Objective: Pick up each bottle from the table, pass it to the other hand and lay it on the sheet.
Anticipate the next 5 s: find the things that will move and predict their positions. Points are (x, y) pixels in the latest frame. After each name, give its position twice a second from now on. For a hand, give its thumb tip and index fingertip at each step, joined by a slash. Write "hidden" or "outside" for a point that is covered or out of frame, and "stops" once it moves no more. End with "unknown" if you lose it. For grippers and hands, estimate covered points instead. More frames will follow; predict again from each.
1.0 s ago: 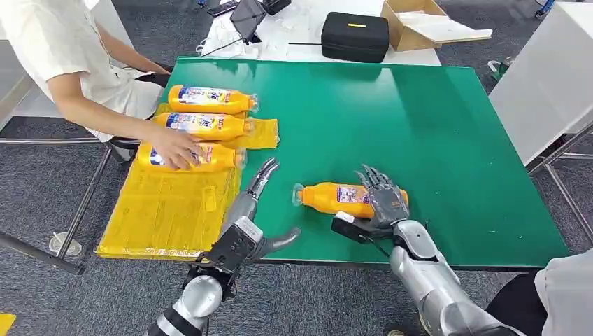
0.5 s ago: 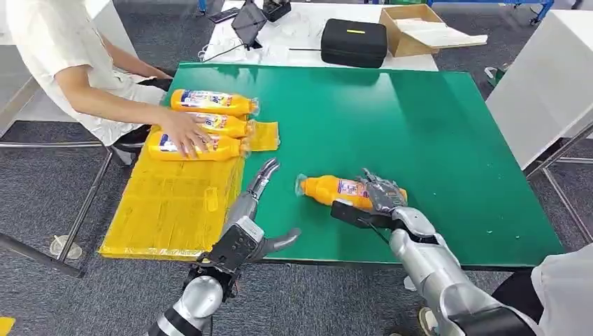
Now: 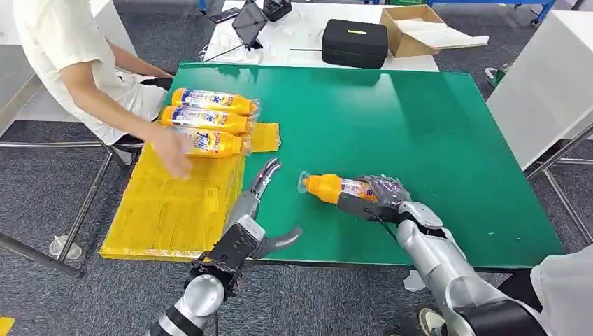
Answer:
orange juice bottle: (353, 190) (343, 187) (325, 199) (299, 198) (268, 198) (254, 197) (244, 197) (233, 196) (212, 189) (191, 181) (191, 195)
left robot hand: (301, 230)/(280, 164) (298, 225)/(267, 158) (282, 239)/(262, 210) (285, 237)/(264, 204) (284, 222)/(252, 193) (273, 210)/(240, 186) (261, 199)/(227, 181) (248, 188)/(214, 176) (232, 191)/(210, 166) (215, 193)/(206, 156) (216, 206)/(215, 170)
right robot hand: (357, 205)/(359, 178) (353, 213)/(356, 176) (329, 226)/(336, 185) (308, 227)/(314, 185) (278, 236)/(286, 189) (267, 242)/(273, 188) (259, 248)/(265, 186) (252, 253)/(257, 185) (252, 250)/(260, 183) (252, 247)/(263, 181) (259, 243)/(276, 180)
human hand on the left: (192, 145)/(191, 172) (150, 185)/(149, 203) (150, 183)/(149, 201) (129, 188)/(128, 206) (130, 179)/(130, 195) (136, 176)/(135, 191) (143, 174)/(140, 189) (149, 172)/(145, 187) (129, 187)/(124, 201) (108, 202)/(104, 214) (123, 184)/(114, 201)

